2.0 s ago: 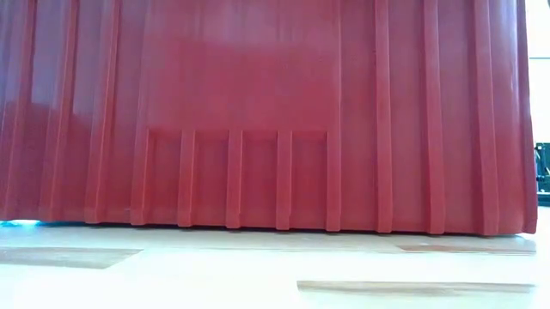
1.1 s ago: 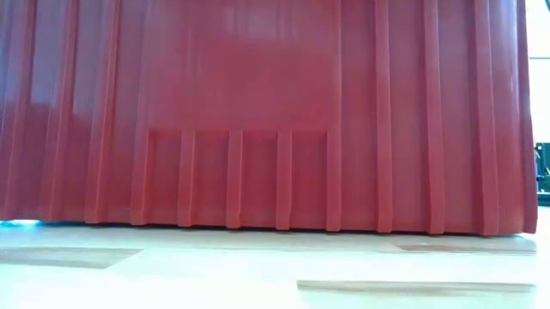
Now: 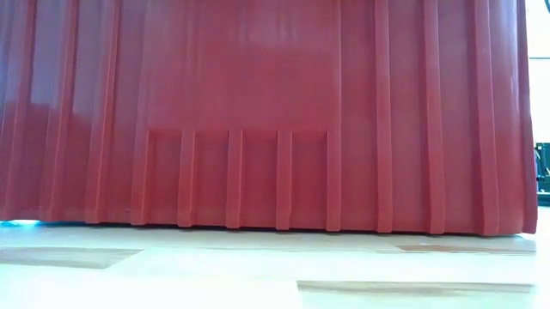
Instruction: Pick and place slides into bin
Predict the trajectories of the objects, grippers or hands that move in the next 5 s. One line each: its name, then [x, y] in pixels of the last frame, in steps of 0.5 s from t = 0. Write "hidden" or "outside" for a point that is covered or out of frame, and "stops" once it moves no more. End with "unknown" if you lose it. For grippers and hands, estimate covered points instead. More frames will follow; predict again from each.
red plastic bin: [261, 110] [261, 110] [261, 110] [261, 110] [263, 110] [271, 110] [278, 110] stops

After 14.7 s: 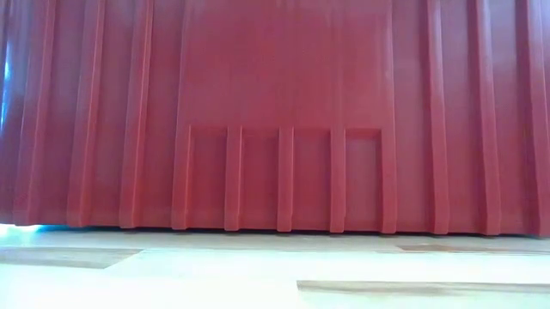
red plastic bin: [289, 110] [286, 109] [284, 108] [283, 107] [282, 105] [279, 102] stops

